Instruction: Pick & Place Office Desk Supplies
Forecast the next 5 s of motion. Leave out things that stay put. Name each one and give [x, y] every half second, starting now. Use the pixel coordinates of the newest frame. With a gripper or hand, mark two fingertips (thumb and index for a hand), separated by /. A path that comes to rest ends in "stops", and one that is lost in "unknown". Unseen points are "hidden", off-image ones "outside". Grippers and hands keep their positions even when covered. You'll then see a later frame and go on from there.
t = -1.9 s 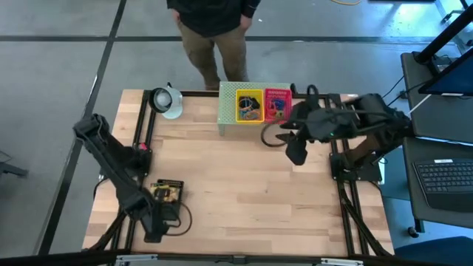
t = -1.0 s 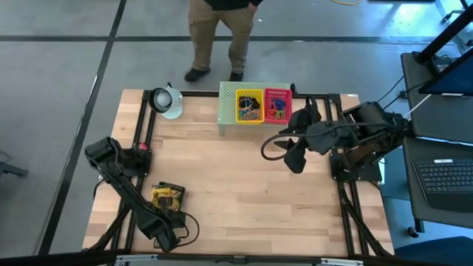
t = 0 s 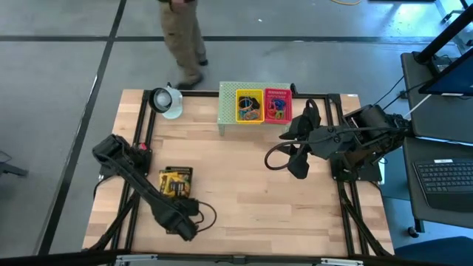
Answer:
black basket with crayon box: [176, 185] [185, 155] [193, 125] [206, 109] [217, 103] [220, 102] [221, 103] stops
left gripper: [175, 197]/[174, 202] [184, 168]/[184, 172] [194, 138]/[194, 142] [206, 121]/[206, 125] [216, 116]/[216, 119] [219, 115]/[219, 118] [220, 116]/[220, 120] stops
right gripper: [279, 137]/[275, 148] [285, 139]/[281, 150] [291, 141]/[287, 151] [295, 139]/[291, 150] [296, 135]/[292, 145] [296, 133]/[292, 143] [296, 133]/[292, 143] [296, 133]/[291, 143] [296, 134]/[291, 145] stops
hand on the left: outside outside outside outside [10, 27]/[15, 33] [9, 39]/[13, 45] [7, 59]/[9, 65] [7, 82]/[6, 88] [11, 85]/[9, 92] [16, 81]/[14, 88] [19, 79]/[17, 86]
hand on the right: [172, 8]/[177, 12] [150, 18]/[156, 22] [128, 28]/[134, 33] [103, 22]/[109, 27] [85, 22]/[91, 29] [85, 42]/[91, 49] [92, 66]/[98, 73] [108, 56]/[115, 63] [98, 56]/[104, 62] [102, 55]/[107, 62] [104, 55]/[109, 62]

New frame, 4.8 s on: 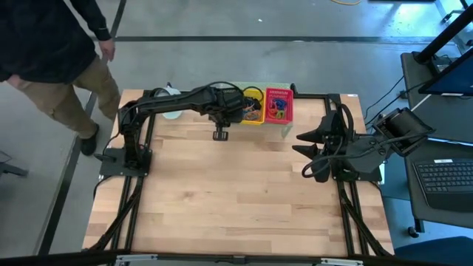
left gripper: [222, 117]/[222, 121] [223, 115]/[223, 123] [224, 114]/[223, 124] [225, 112]/[224, 125] [225, 110]/[223, 125] [214, 118]/[212, 129] [204, 129]/[202, 138] [198, 145]/[195, 153] [196, 155]/[193, 162] [189, 154]/[186, 160] [186, 149]/[184, 156]
right gripper: [296, 137]/[292, 147] [296, 137]/[292, 148] [296, 138]/[291, 148] [296, 137]/[291, 147] [300, 133]/[295, 143] [312, 131]/[308, 139] [312, 140]/[311, 146] [301, 160]/[302, 165] [298, 164]/[301, 168] [294, 161]/[296, 165] [292, 157]/[293, 161]
hand on the left: [18, 79]/[17, 86] [19, 79]/[18, 86] [20, 79]/[19, 86] [24, 69]/[25, 78] [35, 31]/[44, 47] [17, 36]/[26, 58] [6, 40]/[15, 65] outside outside outside outside
hand on the right: [103, 55]/[108, 62] [105, 55]/[110, 62] [106, 55]/[112, 62] [94, 56]/[98, 64] [39, 56]/[36, 69] [33, 48]/[27, 69] [48, 48]/[46, 65] [61, 67]/[71, 71] [54, 76]/[63, 79] [54, 105]/[63, 108] [39, 136]/[47, 139]

